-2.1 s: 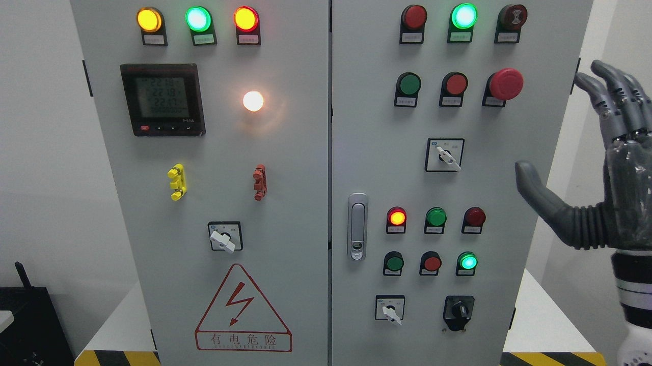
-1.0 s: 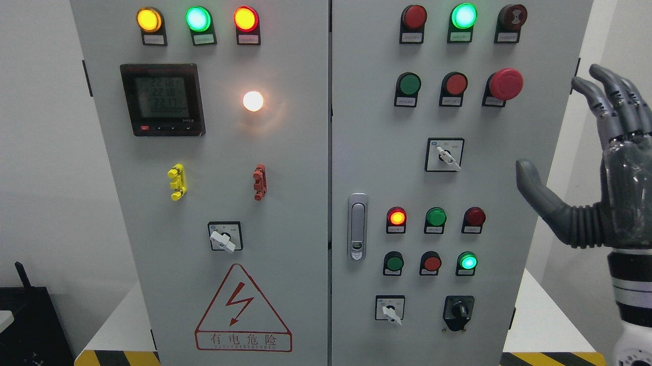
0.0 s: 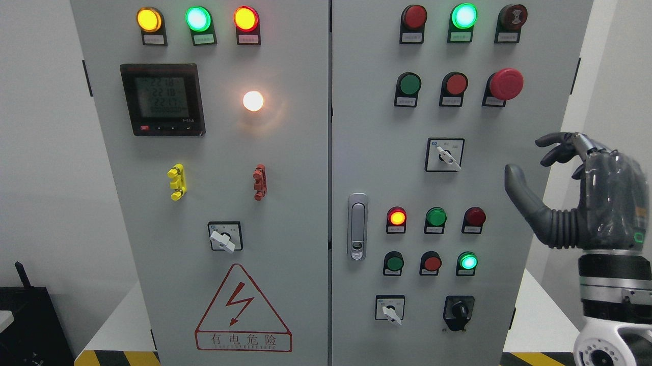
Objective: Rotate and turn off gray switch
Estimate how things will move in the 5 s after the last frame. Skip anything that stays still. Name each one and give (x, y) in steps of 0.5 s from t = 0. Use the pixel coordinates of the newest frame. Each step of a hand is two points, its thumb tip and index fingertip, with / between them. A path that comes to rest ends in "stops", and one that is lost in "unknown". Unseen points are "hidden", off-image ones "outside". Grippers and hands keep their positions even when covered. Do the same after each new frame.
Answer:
gray five-fingered robot hand: (511, 168)/(537, 142) (491, 168)/(515, 154) (471, 167)/(496, 163) (457, 166)/(485, 162) (448, 165)/(476, 161) (441, 164)/(470, 160) (439, 164)/(465, 160) (439, 161)/(464, 160) (437, 160)/(462, 160) stops

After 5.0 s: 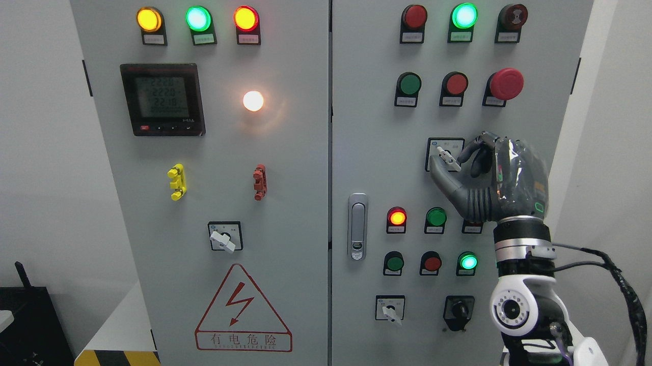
gray five-fingered robot hand: (434, 159)/(457, 161) (434, 157)/(457, 163) (434, 155)/(458, 164) (434, 155)/(457, 164) (435, 153)/(455, 166) (439, 149)/(454, 168) (440, 148)/(454, 169) (436, 149)/(453, 169) (432, 154)/(454, 170) (435, 155)/(458, 170) (436, 169)/(458, 174)

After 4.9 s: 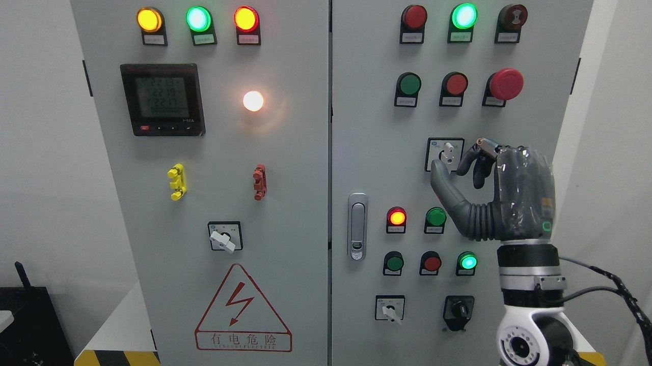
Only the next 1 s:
gray five-fingered robot hand: (436, 163)/(458, 173) (437, 199)/(454, 183) (451, 220)/(475, 164)

